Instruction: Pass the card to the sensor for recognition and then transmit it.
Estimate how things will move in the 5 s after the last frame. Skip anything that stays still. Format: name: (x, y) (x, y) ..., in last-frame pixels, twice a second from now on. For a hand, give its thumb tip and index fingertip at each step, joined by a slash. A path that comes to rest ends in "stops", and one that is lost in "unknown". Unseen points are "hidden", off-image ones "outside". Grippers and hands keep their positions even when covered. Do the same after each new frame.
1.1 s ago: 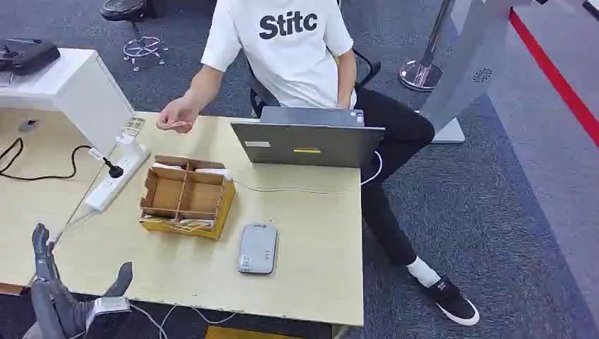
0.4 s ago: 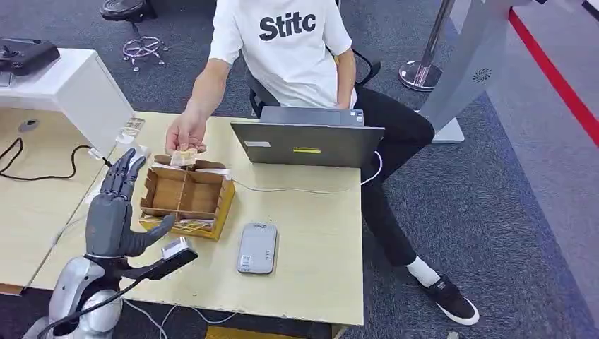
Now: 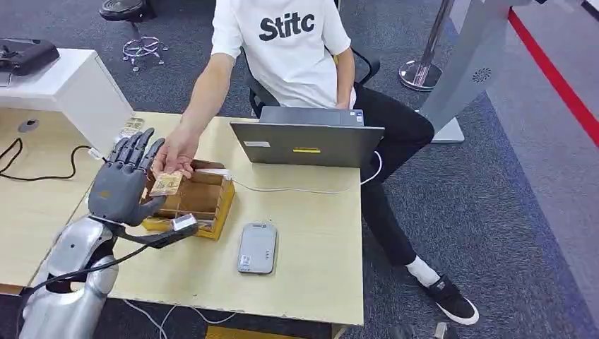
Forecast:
beige printed card: (167, 184) (149, 175) (148, 166) (202, 198) hidden hidden hidden hidden (217, 208) (156, 174) (157, 167)
left robot hand: (164, 199)/(162, 140) (144, 184)/(152, 136) (146, 172)/(149, 154) (200, 202)/(204, 186) (229, 225)/(235, 212) (241, 245)/(248, 233) (239, 236)/(245, 223) (236, 227)/(242, 213) (216, 211)/(222, 196) (152, 180)/(153, 167) (141, 183)/(142, 162)
human hand on the left: (169, 172)/(156, 174) (154, 167)/(144, 164) (154, 160)/(142, 155) (156, 136)/(148, 140) (158, 131)/(151, 138) (161, 138)/(154, 145) (170, 135)/(163, 139) (180, 132)/(171, 133) (206, 147)/(196, 157) (174, 159)/(167, 162) (163, 161)/(159, 166)

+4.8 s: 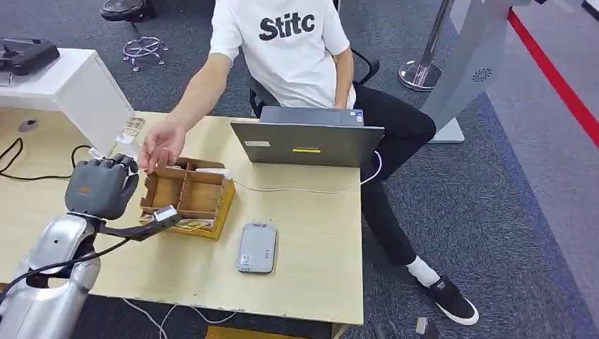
beige printed card: (141, 169) (181, 163) (220, 156) (236, 154) stops
beige printed card: (159, 222) hidden hidden hidden hidden hidden hidden hidden hidden (188, 225) (166, 193)
left robot hand: (135, 178)/(136, 165) (152, 190)/(152, 159) (168, 201)/(168, 152) (199, 213)/(203, 159) (213, 223)/(224, 173) (204, 237)/(216, 187) (193, 244)/(201, 193) (187, 244)/(195, 194) (186, 239)/(189, 204) (182, 230)/(185, 216) (158, 199)/(157, 187)
human hand on the left: (148, 163)/(143, 168) (186, 159)/(181, 165) (224, 154)/(220, 161) (239, 153)/(234, 161) (206, 154)/(182, 158) (183, 155)/(150, 159) (183, 155)/(153, 162) stops

